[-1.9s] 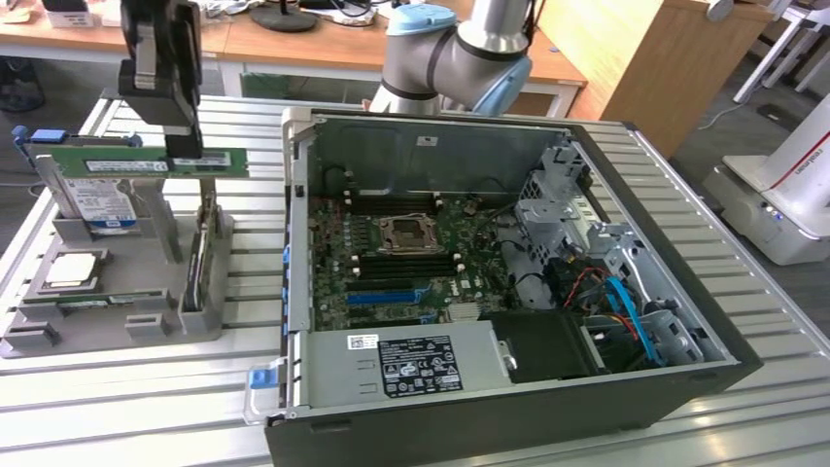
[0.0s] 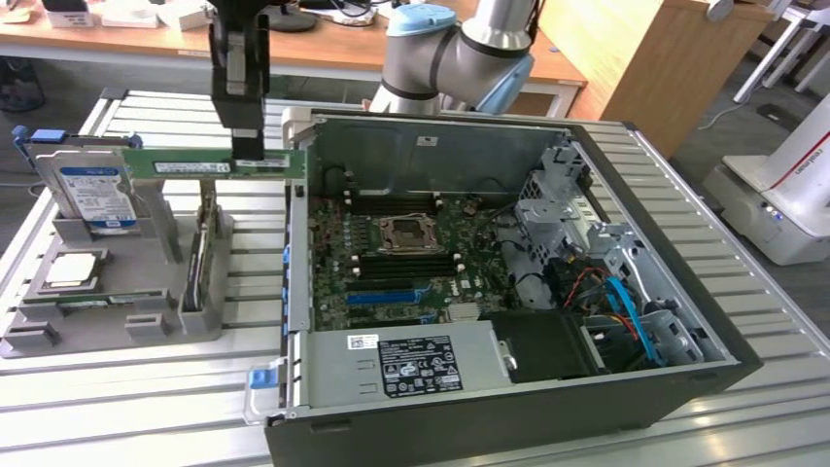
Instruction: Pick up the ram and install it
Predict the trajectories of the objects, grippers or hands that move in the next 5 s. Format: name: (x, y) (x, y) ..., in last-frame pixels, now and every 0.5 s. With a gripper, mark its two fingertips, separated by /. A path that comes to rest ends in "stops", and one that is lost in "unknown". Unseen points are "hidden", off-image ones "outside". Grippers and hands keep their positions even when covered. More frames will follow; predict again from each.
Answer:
green RAM stick: (217, 163) (230, 164) (242, 165) (255, 165) (268, 166) (283, 166) (298, 167) (313, 167) (328, 169) (340, 169) (354, 169)
black two-finger gripper: (248, 160)/(250, 156) (261, 160)/(263, 156) (274, 161)/(276, 157) (288, 162)/(289, 158) (301, 162)/(302, 158) (316, 163)/(317, 159) (331, 163)/(332, 159) (346, 163)/(347, 159) (361, 164)/(362, 160) (373, 165)/(375, 161) (386, 166)/(387, 162)

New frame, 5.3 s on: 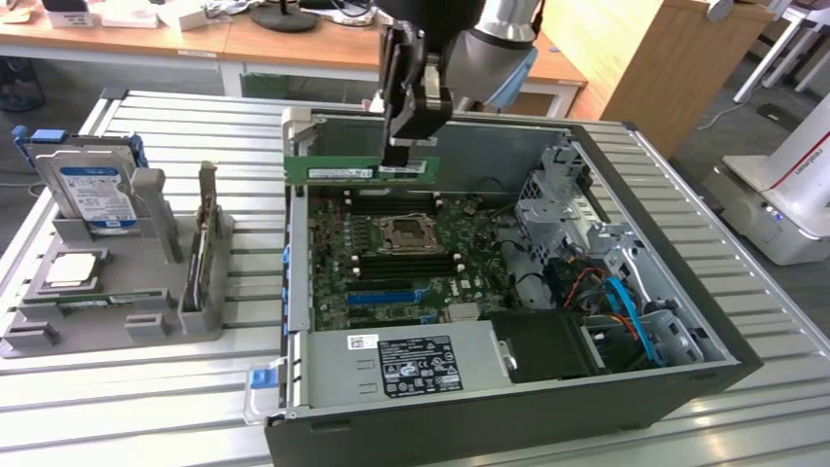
green RAM stick: (362, 170) (379, 171) (397, 172) (415, 173) (430, 174) (439, 174) (445, 174) (443, 170) (442, 167) (440, 162) (438, 157)
black two-finger gripper: (394, 166)/(394, 162) (410, 167)/(410, 163) (429, 168)/(429, 164) (447, 169)/(447, 165) (462, 170)/(462, 166) (471, 170)/(471, 166) (477, 169)/(477, 165) (475, 166)/(475, 162) (473, 162)/(473, 158) (471, 158)/(471, 155) (469, 153)/(469, 149)

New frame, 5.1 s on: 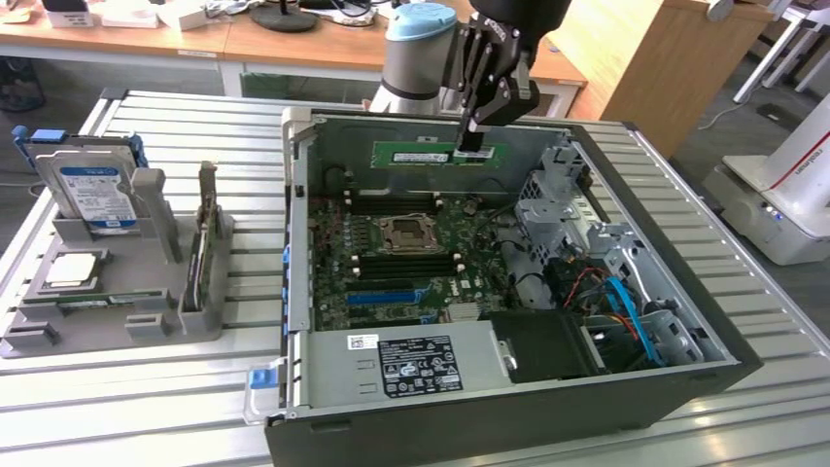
black two-finger gripper: (468, 152)/(468, 148) (465, 147)/(465, 143) (463, 144)/(463, 140) (461, 144)/(461, 140) (460, 144)/(460, 140) (459, 144)/(459, 140) (458, 148)/(458, 144) (456, 154)/(456, 150) (455, 157)/(455, 153) stops

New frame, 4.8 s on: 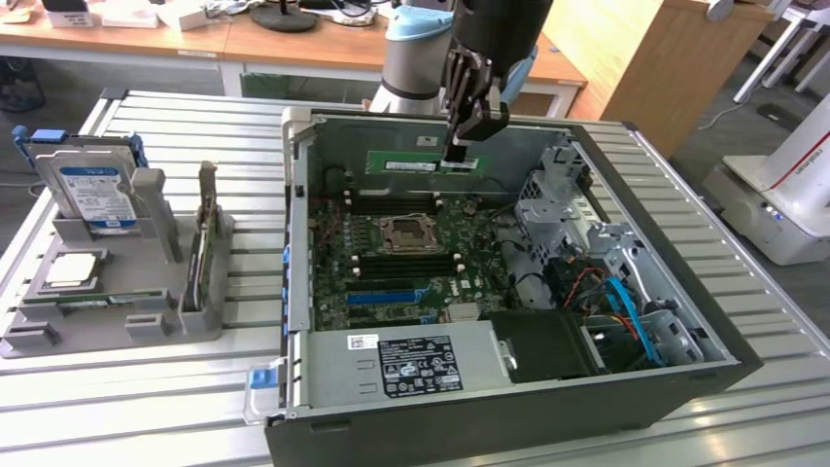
green RAM stick: (427, 163) (426, 167) (425, 170) (424, 173) (424, 174) stops
black two-finger gripper: (454, 162)/(454, 158) (453, 165)/(453, 161) (452, 168)/(452, 164) (451, 171)/(451, 167) (451, 172)/(451, 168) (451, 173)/(451, 170) stops

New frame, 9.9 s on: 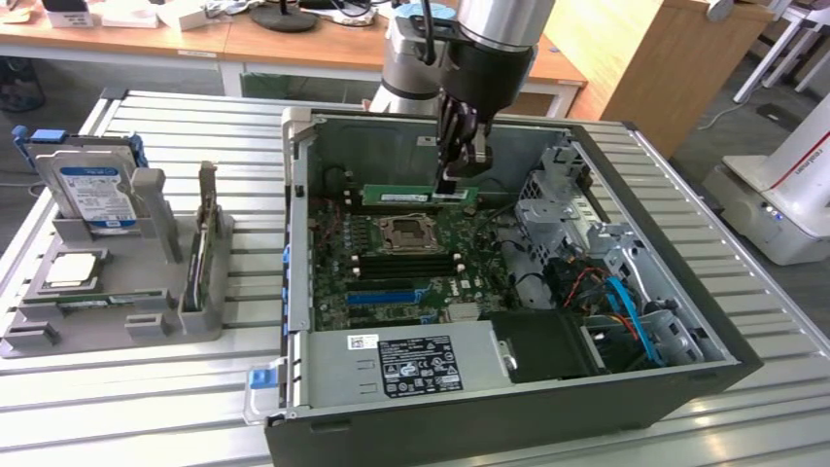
green RAM stick: (419, 196) (419, 197) (419, 198) (418, 203) (418, 206) (418, 209) (417, 213) (416, 216) (415, 221) (414, 227) (413, 233)
black two-finger gripper: (445, 195)/(445, 191) (445, 195)/(445, 191) (443, 197)/(443, 193) (442, 200)/(442, 196) (442, 204)/(442, 200) (441, 208)/(441, 204) (440, 211)/(440, 207) (439, 215)/(439, 211) (438, 218)/(438, 214) (436, 224)/(436, 220) (434, 230)/(434, 226)

